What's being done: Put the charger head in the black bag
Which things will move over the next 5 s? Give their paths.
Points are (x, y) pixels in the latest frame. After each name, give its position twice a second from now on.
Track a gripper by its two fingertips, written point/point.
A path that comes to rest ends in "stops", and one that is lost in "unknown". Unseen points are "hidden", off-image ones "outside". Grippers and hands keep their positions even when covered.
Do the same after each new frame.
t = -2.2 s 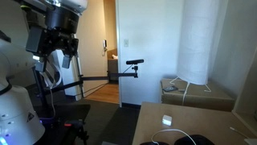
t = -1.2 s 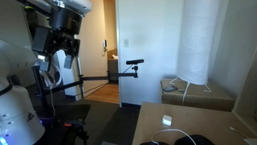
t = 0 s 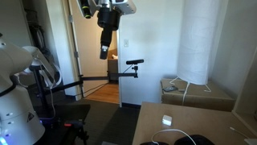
gripper: (105, 59)/(104, 59) (129, 56)/(123, 57) (144, 58)/(133, 57) (155, 58)/(141, 57) (154, 58)/(141, 57) (155, 71)/(142, 68) (156, 90)/(142, 84) (156, 97)/(141, 91) (163, 96)/(148, 91) (163, 99)/(148, 93) (162, 102)/(148, 96)

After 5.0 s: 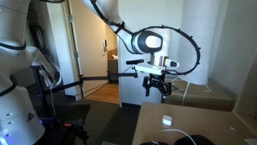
white charger head: (167, 120) (167, 120) (167, 120) (167, 120) (167, 120) (167, 120) (167, 120) (167, 120) (168, 116) (168, 113) (169, 112)
gripper: (162, 102)/(148, 96) (162, 105)/(148, 98) (162, 119)/(148, 110) (166, 122)/(151, 115) (171, 121)/(156, 115) (175, 119)/(160, 114) (175, 120)/(160, 115) (174, 121)/(162, 117) (173, 120)/(164, 117) (173, 114)/(165, 112) (174, 111)/(166, 108)

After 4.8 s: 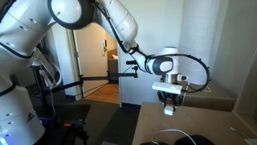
white charger head: (169, 110) (169, 114) (169, 116) (169, 113) (168, 113) (168, 113) (172, 112) (177, 112) (181, 119) (185, 126) (186, 128)
gripper: (174, 111)/(166, 108) (174, 114)/(166, 111) (175, 117)/(167, 113) (174, 113)/(166, 110) (174, 113)/(166, 109) (174, 113)/(166, 110) (177, 112)/(169, 109) (184, 111)/(175, 108) (191, 122)/(182, 116) (196, 130)/(186, 123) (195, 130)/(185, 123)

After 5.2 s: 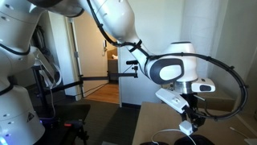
white charger head: (186, 128) (188, 132) (189, 140) (186, 143) hidden hidden hidden hidden hidden hidden hidden
gripper: (195, 130)/(185, 123) (197, 134)/(187, 127) outside/(192, 138) outside outside outside stops

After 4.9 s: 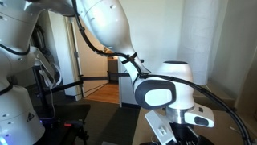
gripper: outside outside outside outside outside outside outside outside outside outside outside/(171, 141)

